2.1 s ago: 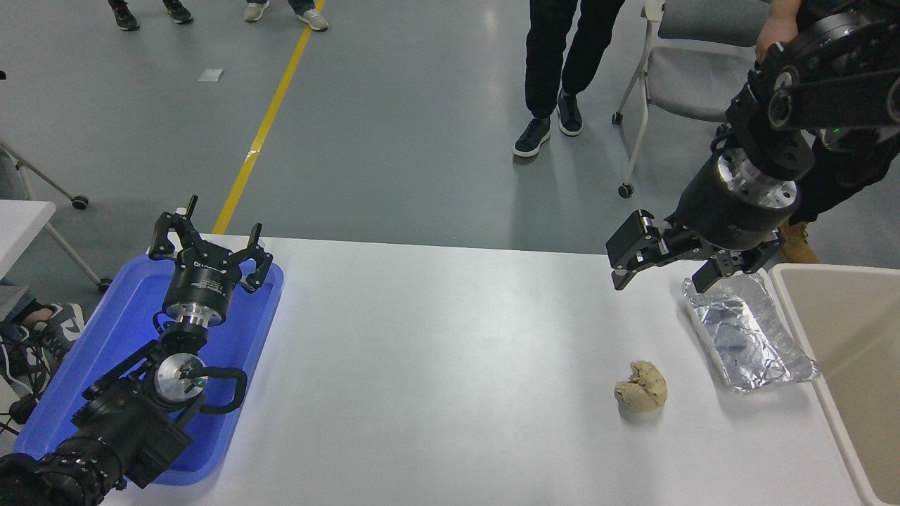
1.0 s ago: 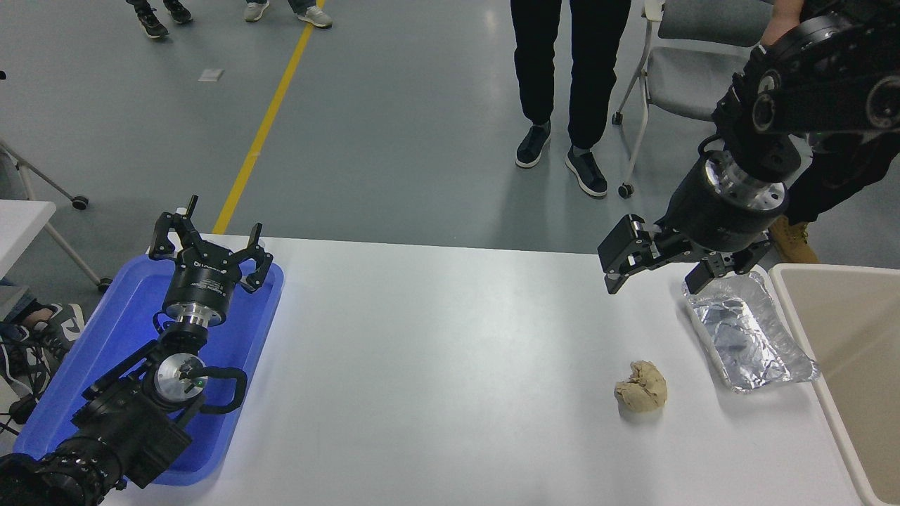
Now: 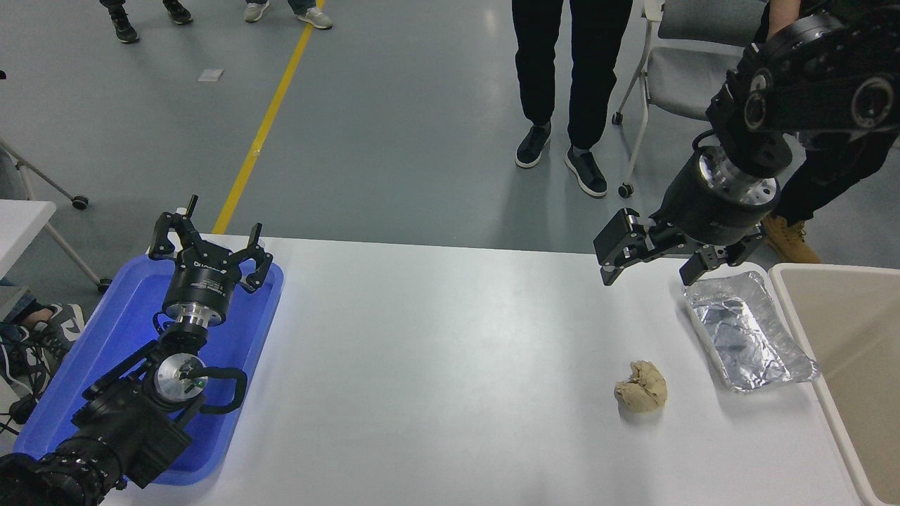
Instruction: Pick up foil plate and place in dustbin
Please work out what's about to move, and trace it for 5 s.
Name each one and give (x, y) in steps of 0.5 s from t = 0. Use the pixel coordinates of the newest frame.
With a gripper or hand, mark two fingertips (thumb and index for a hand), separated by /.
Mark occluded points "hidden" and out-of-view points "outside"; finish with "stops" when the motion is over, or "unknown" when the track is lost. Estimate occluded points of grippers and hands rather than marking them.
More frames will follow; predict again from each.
human hand: outside outside outside (860, 17)/(854, 26) (797, 43)/(787, 53) (757, 58)/(742, 69) (768, 68)/(753, 81) (771, 57)/(757, 70) stops
robot's right gripper: (615, 280)/(688, 279) (640, 224)/(709, 229) (710, 173)/(780, 177) (768, 180)/(839, 185) (793, 225)/(863, 227) (798, 270)/(866, 273) (773, 319)/(836, 325) (802, 351)/(870, 372) (775, 360)/(833, 399) (750, 353)/(799, 397) (753, 359)/(795, 398)

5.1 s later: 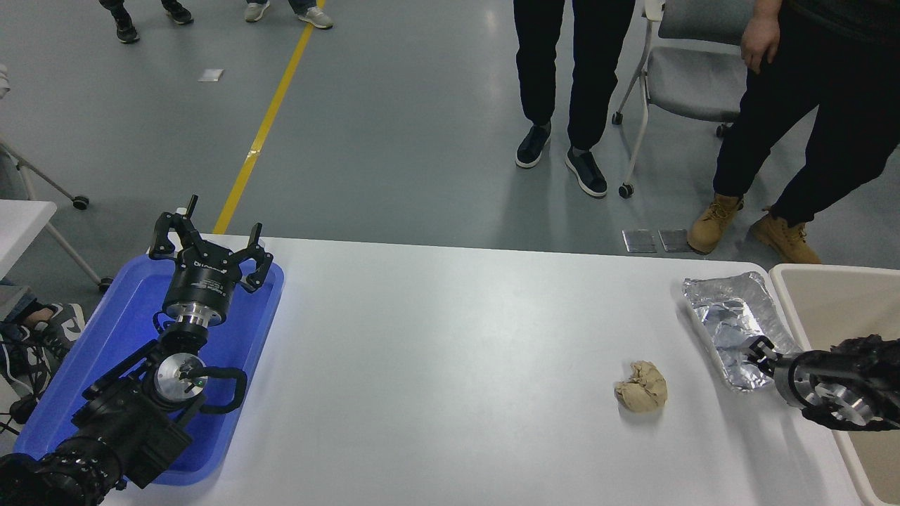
silver foil plate: (747, 332) (729, 335) (709, 337) (722, 318) (745, 276) (780, 213) (810, 181) (832, 174) (878, 200) (899, 276) (899, 335)
human hand: (771, 59)/(757, 72) (803, 27)/(785, 45) outside outside outside (764, 20)/(745, 35) (778, 37)/(762, 52) (797, 63)/(786, 76) (774, 61)/(761, 73) (782, 61)/(771, 75) (833, 25)/(835, 37)
robot's right gripper: (752, 362)/(792, 399) (762, 380)/(770, 387) (759, 386)/(759, 386) (762, 377)/(762, 377) (798, 321)/(798, 321) (840, 254)/(840, 254) (899, 216)/(899, 216) outside outside outside outside

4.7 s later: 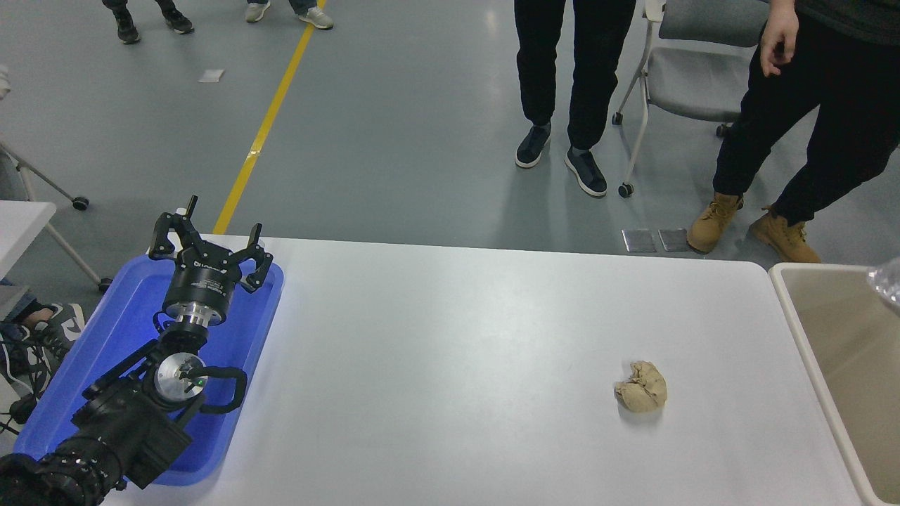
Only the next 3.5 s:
silver foil plate: (899, 304) (899, 354) hidden hidden hidden hidden hidden hidden
human hand: (786, 60)/(776, 74) (860, 5)/(868, 16) (772, 45)/(761, 56) (770, 58)/(761, 69) stops
robot's right gripper: outside outside outside outside (862, 125)/outside (713, 113)/(769, 137) (645, 188)/(710, 195) (659, 236)/(732, 235)

